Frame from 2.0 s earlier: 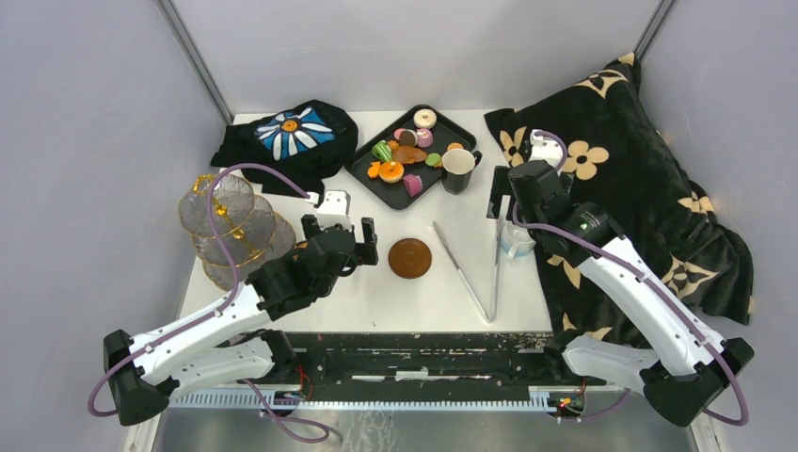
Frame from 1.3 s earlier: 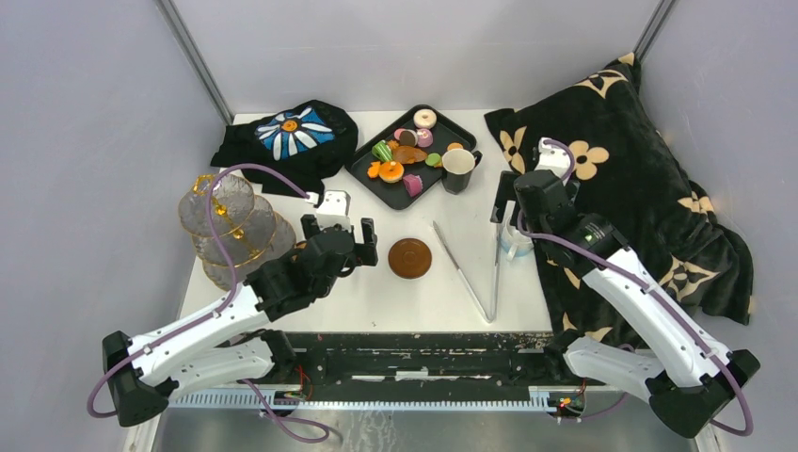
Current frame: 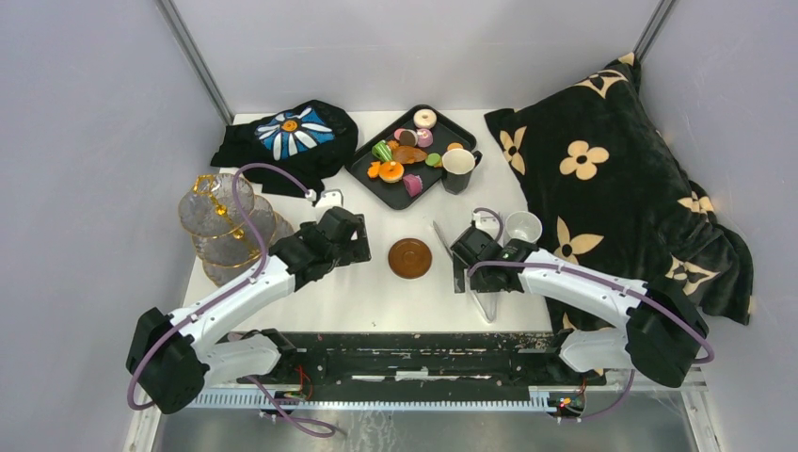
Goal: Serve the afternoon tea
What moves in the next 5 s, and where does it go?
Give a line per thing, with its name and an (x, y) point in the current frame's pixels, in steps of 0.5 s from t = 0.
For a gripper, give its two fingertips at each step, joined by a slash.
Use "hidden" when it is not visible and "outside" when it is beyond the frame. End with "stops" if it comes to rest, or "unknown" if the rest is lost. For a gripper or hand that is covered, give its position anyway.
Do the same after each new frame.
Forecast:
three-tier glass cake stand: (236, 232) (236, 232) (236, 232) (236, 232) (236, 232) (244, 236) (247, 236) (247, 236) (248, 236) (257, 236) (269, 235)
orange coaster with black rim: hidden hidden hidden hidden (305, 253) (305, 253) (305, 253) (305, 253) (306, 253) (316, 251) (331, 247)
left gripper: (307, 224)/(360, 216) (308, 224)/(362, 216) (308, 224)/(362, 216) (308, 220)/(362, 210) (300, 186)/(350, 181) (237, 139)/(272, 127) (157, 140)/(244, 136) (141, 153)/(225, 152) (160, 157)/(229, 160) (174, 160)/(238, 166) (221, 179)/(259, 176)
right gripper: (459, 291)/(506, 287) (456, 290)/(504, 288) (464, 285)/(489, 282) (469, 286)/(488, 285) (459, 288)/(495, 286) stops

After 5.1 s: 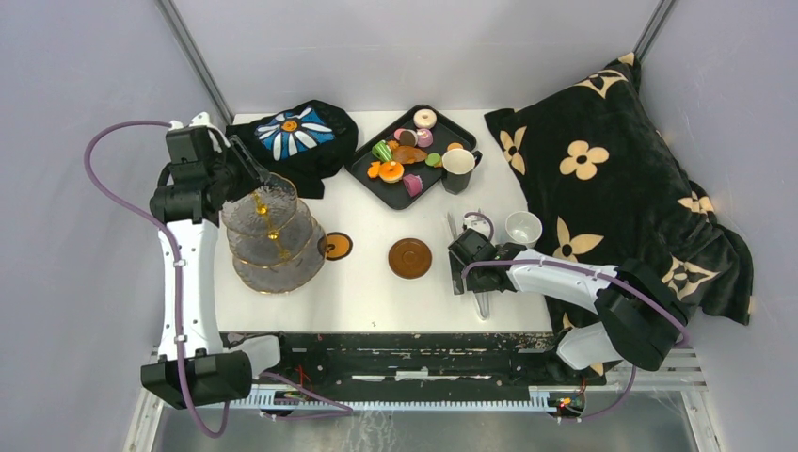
metal tongs: (474, 265) (474, 265) (477, 267) (465, 255) (447, 232) (434, 206) (431, 181) (429, 175) (427, 181) (430, 187) (408, 189)
pink cake slice: (413, 185) (413, 185) (413, 185) (413, 185) (413, 185) (413, 185) (413, 185) (413, 185) (412, 185) (410, 178) (372, 166)
left gripper: (234, 185)/(264, 179) (242, 176)/(272, 165) (235, 164)/(262, 152) (235, 168)/(260, 154) (276, 171)/(303, 157) (332, 165)/(362, 151) (331, 162)/(360, 146) (323, 162)/(352, 146) (322, 162)/(350, 146) (308, 171)/(335, 155) (293, 176)/(319, 160)
right gripper: (458, 292)/(496, 288) (458, 290)/(496, 287) (468, 288)/(495, 286) (464, 273)/(484, 268) (447, 247)/(466, 239) (431, 220)/(449, 211) (429, 201)/(449, 193) (427, 194)/(448, 188) (423, 199)/(444, 192) (429, 200)/(445, 192) (414, 204)/(427, 193)

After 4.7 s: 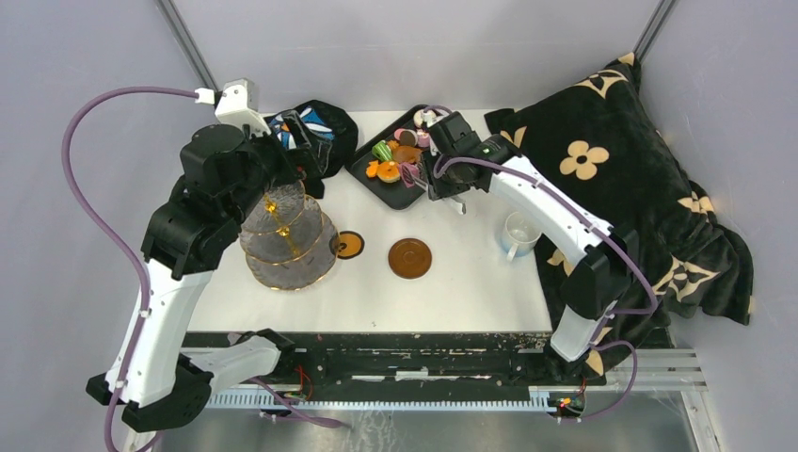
metal tongs: (433, 189) (386, 189) (337, 191) (321, 197) (319, 198) (327, 197) (350, 202) (415, 189) (449, 219) (464, 248) (467, 259)
pink cake slice: (410, 174) (338, 160) (283, 168) (268, 181) (268, 185) (273, 188) stops
left gripper: (299, 179)/(325, 164) (287, 174)/(313, 157) (234, 184)/(256, 170) (229, 182)/(254, 169) (232, 182)/(257, 169) (238, 183)/(262, 169) (245, 183)/(269, 168) (263, 179)/(288, 164) (282, 181)/(308, 167) (293, 186)/(320, 172) (296, 187)/(324, 174)
right gripper: (433, 199)/(448, 190) (398, 210)/(409, 196) (347, 209)/(356, 194) (327, 215)/(334, 196) (324, 218)/(333, 194) (333, 215)/(343, 191) (359, 220)/(369, 197) (421, 208)/(437, 191) (451, 238)/(470, 227) (464, 266)/(482, 261) (459, 278)/(490, 274)

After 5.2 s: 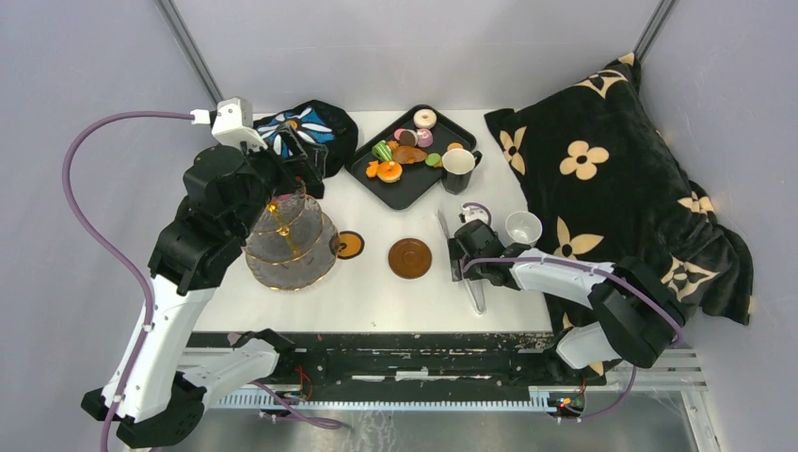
metal tongs: (466, 261) (466, 261) (465, 261) (464, 261) (444, 242) (419, 214) (418, 202) (412, 198) stops
left gripper: (297, 187)/(324, 174) (297, 187)/(323, 174) (293, 193)/(320, 180) (290, 201)/(317, 187) (295, 209)/(322, 195) (298, 210)/(325, 196) (302, 210)/(328, 197) stops
right gripper: (455, 280)/(491, 276) (448, 277)/(493, 275) (449, 276)/(485, 274) (454, 275)/(477, 274) (443, 253)/(461, 247) (417, 223)/(435, 214) (414, 212)/(435, 203) (409, 212)/(430, 202) (406, 208)/(425, 200) stops

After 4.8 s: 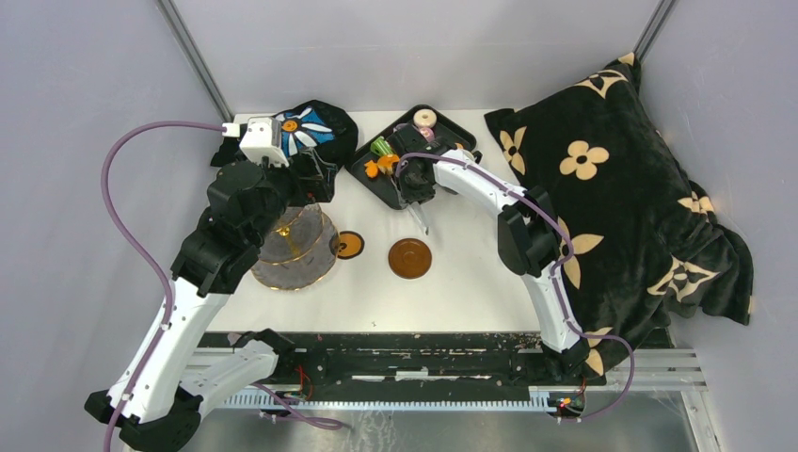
metal tongs: (407, 196) (412, 202) (425, 202) (400, 206) (364, 226) (342, 238) (333, 238) (323, 237) stops
round orange tart: (389, 164) (394, 166) (393, 156) (339, 159) (289, 188) (264, 207) (256, 206) (247, 205) (249, 209) stops
left gripper: (305, 206)/(333, 194) (305, 206)/(333, 194) (305, 198)/(332, 185) (281, 172)/(309, 158) (254, 165)/(280, 151) (242, 168)/(267, 153) (241, 171)/(266, 156) stops
right gripper: (403, 207)/(420, 201) (409, 211)/(425, 205) (423, 211)/(439, 204) (405, 222)/(419, 211) (371, 241)/(381, 225) (350, 251)/(357, 233) (341, 250)/(348, 233) (332, 250)/(340, 232) (329, 250)/(336, 232) stops

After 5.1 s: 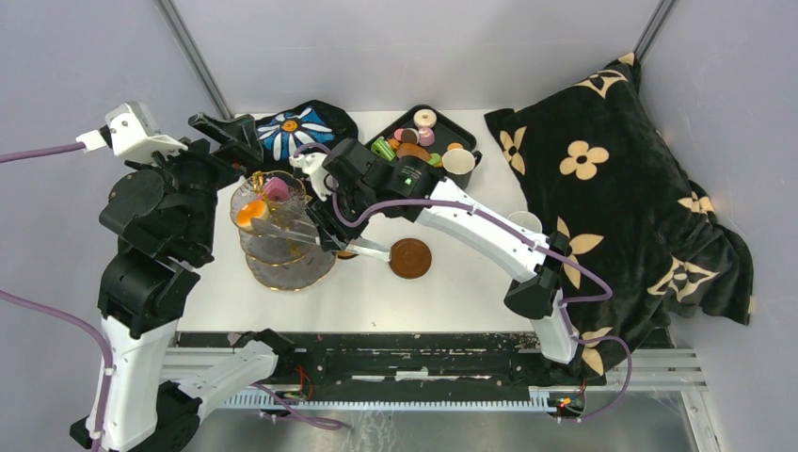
metal tongs: (320, 235) (331, 227) (380, 213) (433, 169) (410, 159) (407, 160) (405, 160) (405, 163) (412, 169) (421, 179) (393, 186)
green striped cake slice: (383, 149) hidden hidden (383, 149) (383, 149) (383, 149) (383, 149) (383, 149) (388, 155) (382, 158) (338, 161)
left gripper: (238, 175)/(262, 160) (238, 174)/(262, 159) (247, 169)/(272, 154) (266, 166)/(292, 151) (275, 168)/(303, 154) (276, 167)/(303, 152) (278, 167)/(305, 152) (278, 167)/(305, 152) (277, 168)/(304, 153) (270, 172)/(297, 157) (268, 174)/(295, 159)
right gripper: (324, 250)/(334, 226) (337, 240)/(342, 219) (386, 227)/(396, 209) (435, 185)/(448, 172) (407, 169)/(422, 157) (403, 169)/(419, 156) (402, 170)/(418, 157) (402, 173)/(417, 161) (411, 179)/(423, 167) (421, 190)/(432, 177) (400, 201)/(410, 185)

